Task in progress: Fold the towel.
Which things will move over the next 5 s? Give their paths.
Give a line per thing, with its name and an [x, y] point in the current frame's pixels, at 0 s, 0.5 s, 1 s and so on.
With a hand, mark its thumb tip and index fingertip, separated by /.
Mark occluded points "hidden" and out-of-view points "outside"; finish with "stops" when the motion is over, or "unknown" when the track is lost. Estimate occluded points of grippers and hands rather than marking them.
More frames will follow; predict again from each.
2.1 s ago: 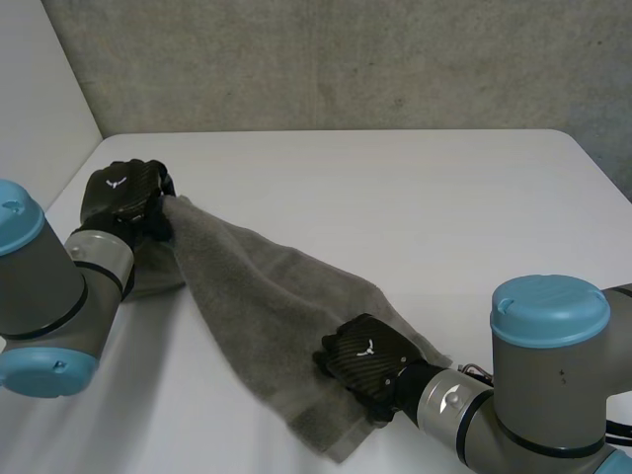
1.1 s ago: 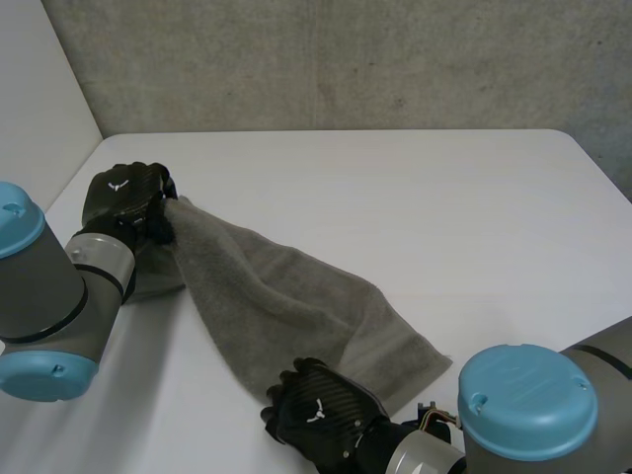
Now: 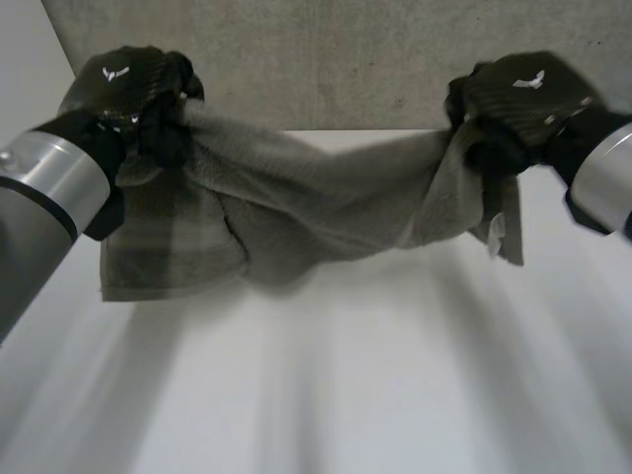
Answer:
gray towel: [301, 202] [307, 94] [323, 121] [357, 262] [367, 262] [377, 262] stops
left robot hand: [178, 150]/[197, 97] [189, 61]/[202, 36] [207, 98]/[220, 75] [246, 259]/[265, 209] [246, 286]/[272, 222] [246, 314]/[279, 234] [235, 313]/[268, 237] [224, 311]/[257, 239] [217, 311]/[249, 242] stops
right robot hand: [476, 158]/[454, 118] [498, 78]/[479, 44] [491, 104]/[471, 78] [482, 227]/[464, 205] [512, 244]/[490, 196] [541, 261]/[515, 187] [526, 287]/[496, 222] [510, 312]/[477, 257] [501, 321]/[469, 275] [503, 305]/[478, 267] [506, 298]/[482, 263]

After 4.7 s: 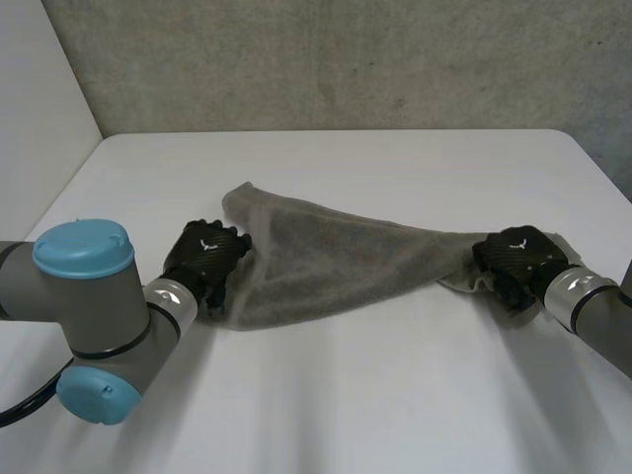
gray towel: [377, 262] [377, 260] [376, 258] [375, 257] [363, 174] [351, 92] [335, 168] [330, 257] [331, 269] stops
left robot hand: [215, 312]/[247, 244] [218, 305]/[247, 245] [221, 299]/[248, 247] [223, 292]/[248, 248] [177, 171]/[196, 145] [132, 49]/[144, 41] [143, 156]/[155, 133] [166, 304]/[192, 245] [163, 344]/[196, 279] [154, 362]/[185, 311] [146, 354]/[177, 311]
right robot hand: [504, 298]/[481, 265] [507, 298]/[483, 261] [510, 297]/[486, 258] [513, 296]/[488, 255] outside outside [504, 247]/[483, 217] [520, 275]/[499, 246] [531, 294]/[510, 266] stops

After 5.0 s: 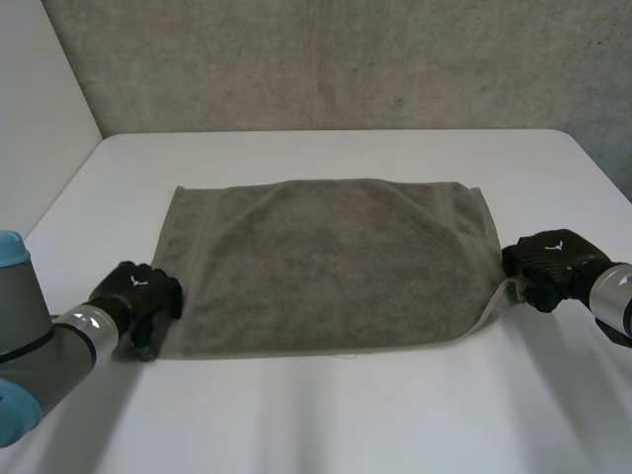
gray towel: [331, 269] [340, 251] [349, 233] [365, 265] [364, 275] [360, 273] [360, 271] [362, 270] [371, 270] [421, 275] [406, 277]
left robot hand: [146, 354]/[177, 311] [130, 311]/[158, 268] [115, 268]/[139, 226] [111, 272]/[136, 227] [171, 249]/[189, 212] [181, 239]/[198, 196] [174, 248]/[195, 170] [202, 299]/[229, 218] [200, 293]/[225, 212] [194, 281]/[217, 192] [199, 269]/[225, 176]
right robot hand: [530, 297]/[510, 270] [558, 270]/[537, 240] [585, 242]/[564, 209] [614, 229]/[594, 195] [553, 242]/[533, 216] [534, 232]/[517, 195] [557, 240]/[532, 165] [550, 318]/[519, 262] [562, 301]/[542, 271] [557, 238]/[539, 207] [401, 219]/[369, 182]

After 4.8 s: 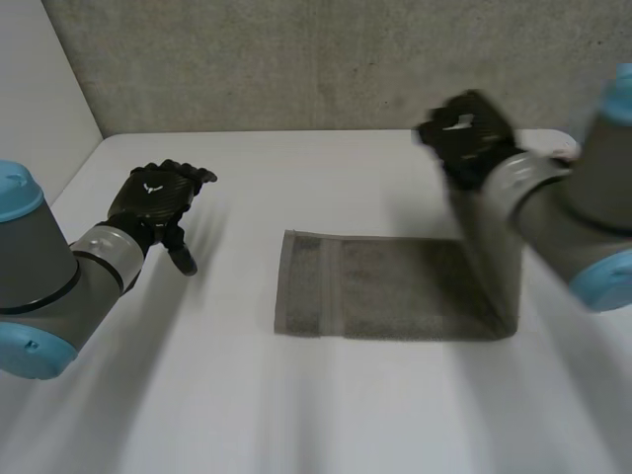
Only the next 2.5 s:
gray towel: [423, 274] [380, 283] [380, 283] [377, 288] [366, 291] [352, 291]
left robot hand: [190, 271]/[214, 179] [214, 266]/[242, 173] [267, 298]/[296, 212] [283, 331]/[315, 244] [287, 323]/[315, 233] [301, 288]/[319, 196]
right robot hand: [449, 178]/[422, 138] [328, 281]/[290, 248] [437, 320]/[410, 280] [457, 291]/[434, 252] [436, 269]/[408, 215] [426, 280]/[391, 200]

